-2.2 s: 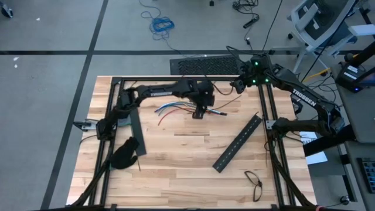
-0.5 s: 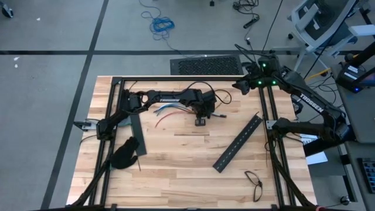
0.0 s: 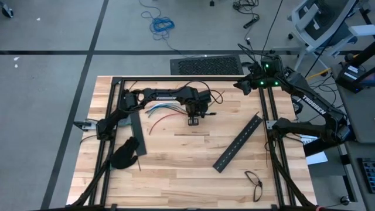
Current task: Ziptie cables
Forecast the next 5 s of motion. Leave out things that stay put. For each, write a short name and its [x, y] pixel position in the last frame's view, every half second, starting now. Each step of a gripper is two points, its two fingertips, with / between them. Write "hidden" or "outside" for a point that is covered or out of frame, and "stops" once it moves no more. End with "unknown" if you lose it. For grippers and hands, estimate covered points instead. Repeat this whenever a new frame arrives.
robot's left gripper: [191, 117]/[191, 117] [187, 116]/[187, 116] [190, 117]/[190, 118] [190, 117]/[190, 122] [187, 113]/[189, 118] [192, 123]/[195, 127] [193, 121]/[197, 122] [193, 114]/[196, 116] [193, 119]/[196, 121] [194, 113]/[196, 116] [198, 115]/[201, 119]
robot's right gripper: [233, 85]/[237, 82] [235, 101]/[240, 100] [221, 104]/[224, 105] [220, 104]/[223, 105] [221, 103]/[224, 103] [227, 101]/[232, 100] [227, 102]/[232, 100] [227, 102]/[231, 99] [227, 103]/[232, 100] [227, 104]/[232, 101] [226, 105]/[230, 102]

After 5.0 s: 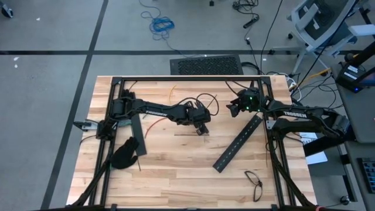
bundle of multicolored wires: [173, 113] [173, 113] [173, 113] [173, 113] [173, 114] [173, 114] [173, 114] [175, 114] [178, 114] [180, 115] [181, 116]
black zip tie: [206, 109] [206, 109] [206, 109] [206, 109] [206, 110] [206, 110] [208, 111] [212, 113] [216, 115] [217, 118] [218, 122]
robot's left gripper: [198, 115]/[201, 119] [191, 114]/[195, 120] [195, 115]/[199, 120] [193, 116]/[196, 120] [194, 118]/[197, 121] [195, 119]/[196, 121] [195, 120]/[196, 121] [196, 120]/[196, 120] [204, 115]/[204, 115] [203, 115]/[203, 115] [204, 122]/[204, 122]
robot's right gripper: [226, 105]/[230, 102] [226, 106]/[230, 103] [226, 106]/[230, 103] [226, 105]/[230, 102] [226, 105]/[230, 102] [226, 105]/[230, 102] [226, 105]/[230, 102] [229, 110]/[234, 107] [222, 110]/[225, 108] [224, 121]/[227, 117] [218, 118]/[218, 114]

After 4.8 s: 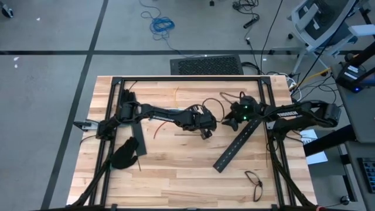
robot's left gripper: [204, 119]/[204, 119] [204, 124]/[204, 124] [204, 126]/[204, 126] [204, 126]/[204, 126] [204, 126]/[204, 126] [204, 126]/[204, 126] [203, 124]/[203, 124] [197, 125]/[197, 125] [199, 120]/[199, 120] [206, 121]/[206, 121] [208, 118]/[208, 118]
robot's right gripper: [221, 122]/[223, 118] [218, 123]/[219, 117] [208, 123]/[208, 117] [210, 126]/[209, 120] [210, 130]/[209, 125] [210, 127]/[210, 127] [211, 122]/[211, 122] [214, 119]/[214, 119] [214, 120]/[214, 120] stops

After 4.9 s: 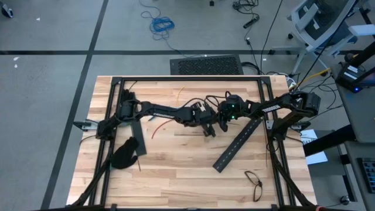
robot's left gripper: [208, 117]/[208, 117] [205, 113]/[207, 116] [205, 117]/[208, 120] [206, 120]/[207, 121] [205, 121]/[205, 121] [204, 122]/[204, 122] [204, 122]/[204, 122] [203, 126]/[203, 126] [205, 116]/[207, 118] [202, 114]/[206, 119] [197, 111]/[201, 116]
robot's right gripper: [211, 120]/[211, 120] [211, 119]/[211, 119] [210, 118]/[210, 118] [210, 118]/[210, 118] [210, 118]/[210, 118] [210, 117]/[210, 117] [210, 117]/[210, 117] [211, 111]/[211, 111] stops

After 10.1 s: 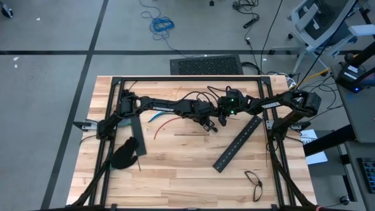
black zip tie: [220, 117] [220, 117] [220, 117] [220, 115] [217, 111] [214, 107] [213, 107] [212, 107] stops
robot's right gripper: [211, 114]/[211, 114] [211, 114]/[211, 114] [211, 114]/[211, 114] [211, 113]/[211, 113] [214, 109]/[214, 109] [212, 104]/[212, 104] [217, 94]/[219, 90] [222, 101]/[225, 101] [214, 107]/[217, 107] [210, 108]/[213, 107] [216, 105]/[217, 99]

